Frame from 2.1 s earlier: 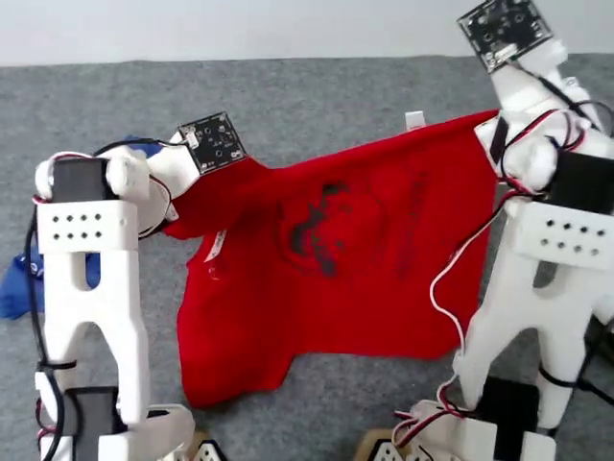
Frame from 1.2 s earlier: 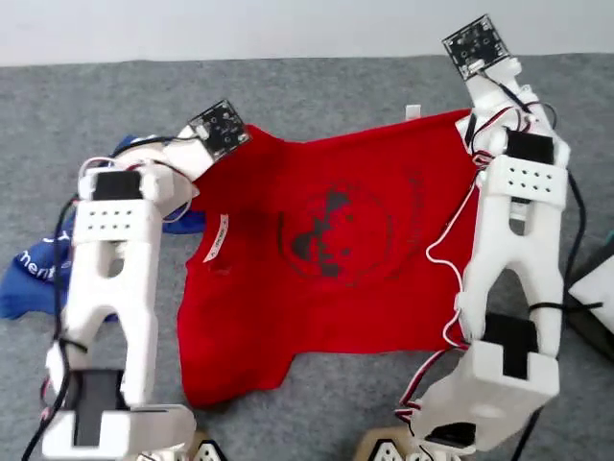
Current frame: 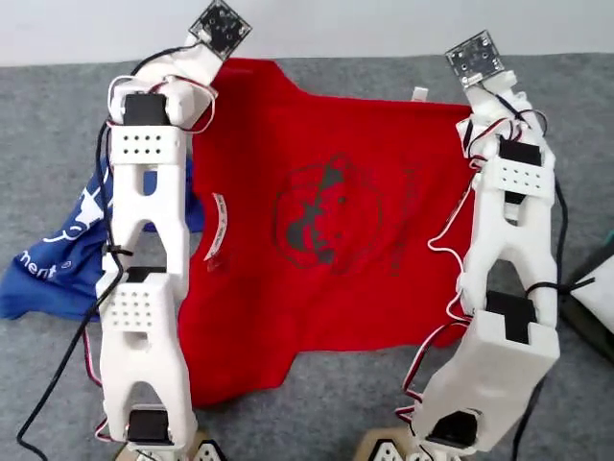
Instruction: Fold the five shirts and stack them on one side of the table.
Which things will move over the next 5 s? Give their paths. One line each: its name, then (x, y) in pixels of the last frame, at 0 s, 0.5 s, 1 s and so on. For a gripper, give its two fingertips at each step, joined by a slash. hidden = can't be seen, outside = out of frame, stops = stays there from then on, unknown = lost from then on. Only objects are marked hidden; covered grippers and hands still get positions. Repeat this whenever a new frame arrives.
red t-shirt: (317, 228) (317, 231) (312, 256) (312, 271) (312, 278) (312, 285) (300, 286) (281, 283) (262, 280) (279, 275) (321, 269)
left gripper: (190, 69)/(198, 73) (196, 71)/(203, 76) (204, 112)/(211, 118) (203, 159)/(209, 166) (200, 188)/(206, 195) (196, 217)/(202, 224) (156, 207)/(163, 214) (92, 171)/(100, 177) (28, 135)/(37, 141) (41, 110)/(52, 117) (107, 94)/(119, 100)
right gripper: (477, 112)/(485, 109) (477, 119)/(485, 115) (460, 184)/(467, 180) (457, 215)/(463, 210) (458, 230)/(465, 226) (460, 246)/(467, 241) (486, 270)/(496, 267) (528, 301)/(543, 301) (570, 332)/(590, 334) (589, 309)/(609, 307) (593, 252)/(611, 240)

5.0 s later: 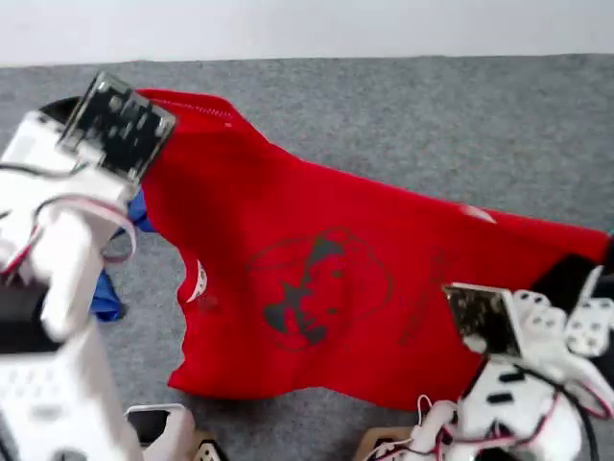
red t-shirt: (321, 269) (267, 293) (268, 295) (269, 296) (269, 297) (269, 298) (269, 298) (268, 290) (266, 279) (282, 245) (304, 237)
left gripper: (107, 94)/(119, 100) (137, 114)/(146, 120) (142, 133)/(150, 138) (145, 151)/(154, 157) (151, 169)/(160, 175) (153, 175)/(161, 180) (153, 175)/(161, 181) (148, 164)/(157, 170) (142, 150)/(151, 156) (141, 85)/(151, 92) (113, 76)/(123, 86)
right gripper: (593, 252)/(611, 240) (533, 219)/(542, 219) (493, 250)/(511, 244) (404, 244)/(429, 230) (326, 224)/(351, 209) (306, 228)/(330, 215) (310, 235)/(321, 229) (323, 215)/(331, 211) (338, 189)/(345, 184) (423, 129)/(433, 125) (546, 173)/(559, 170)

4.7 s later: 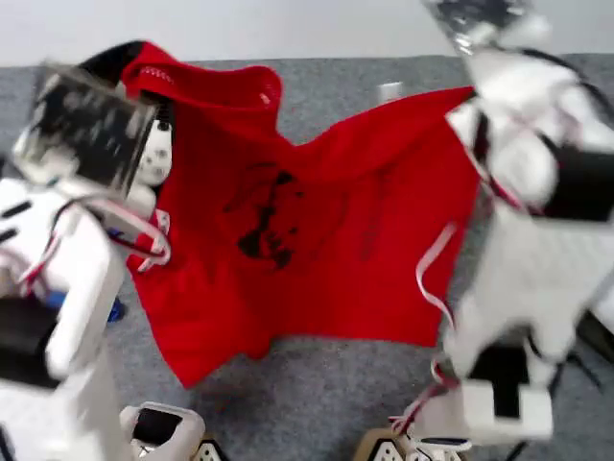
red t-shirt: (293, 226) (312, 245) (297, 315) (307, 300) (317, 286) (326, 271) (328, 244) (328, 226) (325, 243) (324, 257) (325, 267)
left gripper: (142, 44)/(153, 53) (93, 98)/(104, 108) (50, 145)/(62, 152) (113, 127)/(124, 133) (176, 109)/(186, 114) (229, 89)/(238, 93) (243, 67)/(250, 71) (242, 60)/(250, 66) (239, 118)/(245, 124) (233, 175)/(239, 182) (224, 227)/(227, 234)
right gripper: (477, 96)/(487, 92) (592, 224)/(606, 222) (598, 308)/(612, 310) (566, 273)/(579, 273) (534, 238)/(545, 235) (507, 196)/(516, 192) (492, 143)/(501, 139) (478, 120)/(485, 116) (464, 175)/(471, 170) (458, 219)/(465, 214) (463, 245)/(470, 241)

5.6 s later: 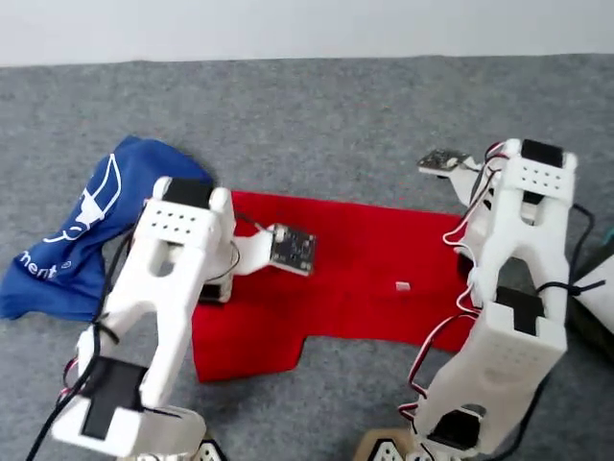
left gripper: (213, 288)/(214, 297) (201, 315)/(202, 324) (199, 327)/(200, 335) (199, 327)/(200, 335) (198, 320)/(199, 333) (193, 294)/(198, 318) (187, 288)/(199, 310) (193, 289)/(208, 312) (203, 297)/(223, 321) (107, 293)/(132, 312) (19, 331)/(46, 344)
right gripper: (468, 278)/(475, 274) (473, 282)/(480, 279) (467, 298)/(474, 294) (460, 319)/(468, 314) (445, 293)/(466, 283) (424, 296)/(445, 287) (433, 278)/(452, 268) (440, 269)/(459, 260) (449, 264)/(469, 255) (442, 315)/(464, 303) (401, 319)/(420, 302)

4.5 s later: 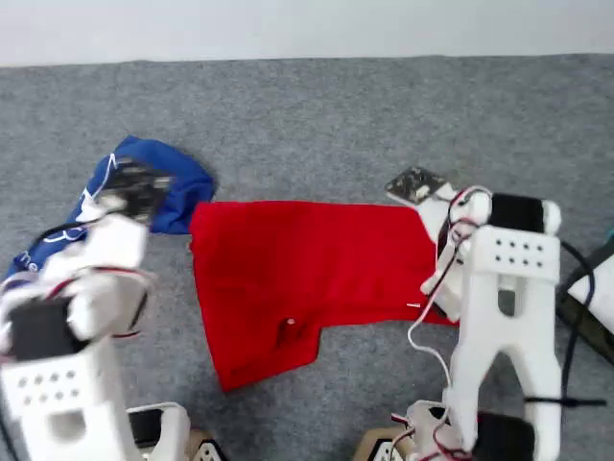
red t-shirt: (326, 276) (326, 276) (326, 276) (326, 276) (326, 276) (326, 279) (326, 285) stops
left gripper: (107, 293)/(132, 312) (19, 331)/(46, 344) outside outside outside outside outside outside outside outside outside
right gripper: (442, 315)/(464, 303) (401, 319)/(420, 302) (344, 350)/(352, 328) (304, 369)/(306, 344) (283, 381)/(281, 358) (277, 386)/(273, 367) (278, 386)/(274, 370) (280, 382)/(277, 369) (286, 346)/(286, 332) (288, 338)/(287, 324) (282, 292)/(283, 278)

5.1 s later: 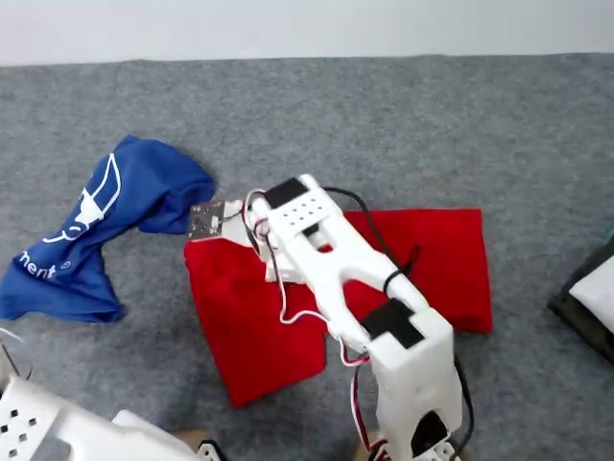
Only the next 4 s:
right gripper: (281, 283)/(282, 269) (276, 292)/(276, 277) (272, 300)/(271, 286) (269, 283)/(269, 269) (283, 261)/(286, 247) (291, 252)/(295, 238) (285, 253)/(289, 239) (273, 269)/(276, 256) (261, 286)/(264, 273)

